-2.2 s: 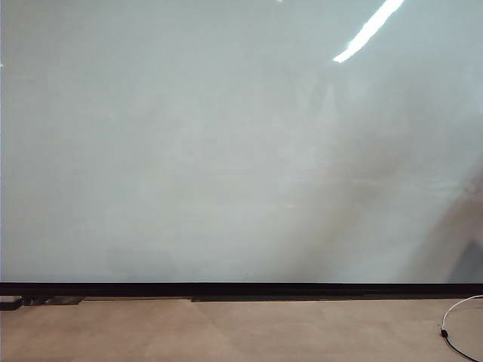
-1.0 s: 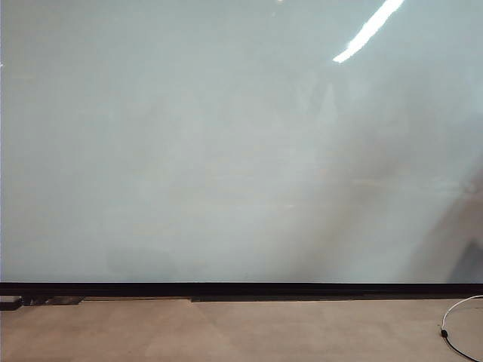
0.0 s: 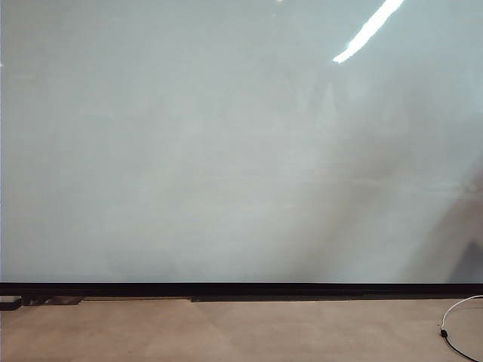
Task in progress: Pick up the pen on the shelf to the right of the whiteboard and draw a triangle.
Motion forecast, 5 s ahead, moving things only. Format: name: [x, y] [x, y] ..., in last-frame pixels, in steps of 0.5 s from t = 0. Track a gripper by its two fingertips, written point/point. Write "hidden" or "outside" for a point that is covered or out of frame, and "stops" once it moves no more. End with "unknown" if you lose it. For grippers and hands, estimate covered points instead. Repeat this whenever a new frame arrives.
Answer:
white marker pen: hidden hidden hidden hidden hidden [293, 24] [293, 29] [290, 43] [291, 53] [290, 63] [280, 82]
robot's right gripper: outside outside outside outside outside [324, 11]/[327, 13] [304, 26]/[308, 28] [307, 37]/[310, 39] [307, 51]/[311, 52] [307, 58]/[310, 59] [296, 80]/[299, 81]

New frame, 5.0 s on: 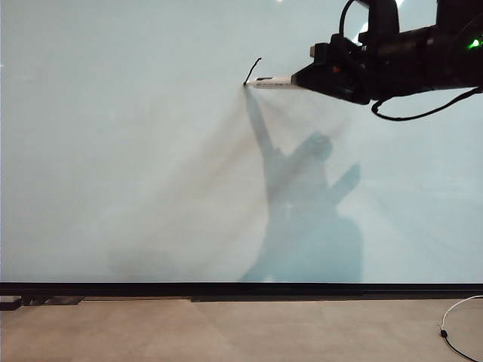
white marker pen: [279, 83] [265, 107] [246, 125] [233, 142] [228, 155] [221, 159] [228, 166] [240, 164] [265, 165] [291, 166] [314, 166]
robot's right gripper: [294, 81]/[298, 82] [281, 104]/[284, 105] [259, 125]/[262, 126] [249, 143]/[253, 144] [243, 158]/[246, 159] [236, 158]/[240, 159] [244, 164]/[248, 165] [256, 162]/[259, 163] [279, 162]/[283, 162] [305, 164]/[309, 165] [335, 161]/[339, 162]

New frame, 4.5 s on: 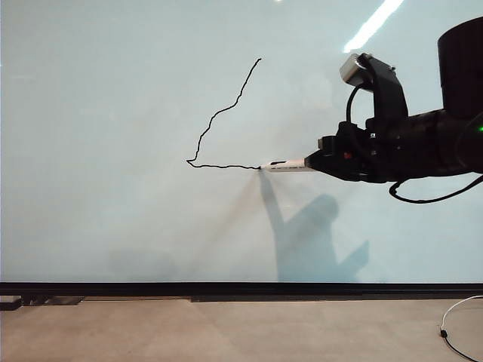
white marker pen: [293, 165] [316, 166] [339, 168] [362, 167] [358, 150] [327, 113] [284, 67] [286, 63] [287, 68] [290, 76] [297, 82]
robot's right gripper: [308, 163]/[312, 164] [335, 161]/[339, 162] [352, 162]/[356, 163] [380, 165]/[384, 165] [399, 164]/[403, 165] [338, 98]/[342, 99] [301, 67]/[304, 68] [300, 61]/[303, 62] [301, 69]/[305, 70] [304, 75]/[308, 75] [314, 84]/[318, 84]

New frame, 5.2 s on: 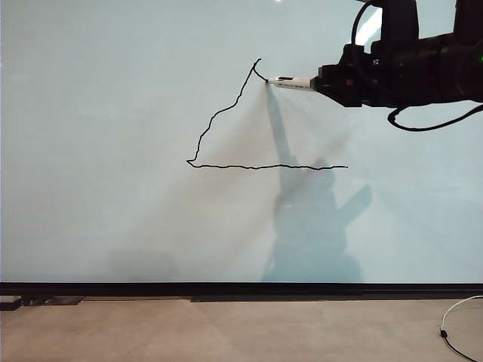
white marker pen: [299, 84] [310, 98] [323, 111] [335, 123] [346, 133] [357, 145] [369, 156] [377, 164] [373, 166] [367, 163] [377, 161]
robot's right gripper: [315, 86]/[319, 86] [325, 100]/[329, 100] [338, 113]/[342, 113] [348, 124]/[352, 124] [360, 134]/[364, 134] [367, 140]/[371, 140] [381, 158]/[386, 158] [394, 166]/[398, 166] [385, 164]/[390, 164] [380, 160]/[384, 160] [395, 159]/[400, 159]

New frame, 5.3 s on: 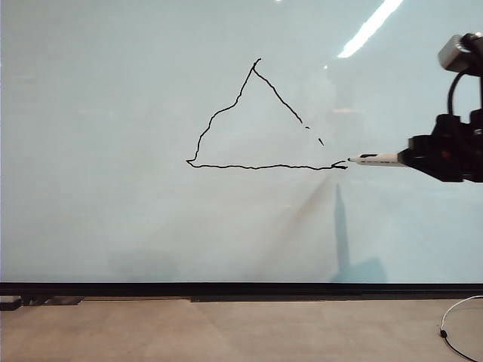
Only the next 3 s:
white marker pen: [385, 160] [440, 136] [473, 120] [481, 117] [481, 111] [481, 113] hidden
robot's right gripper: [400, 159]/[405, 159] [464, 134]/[469, 135] outside outside outside outside outside

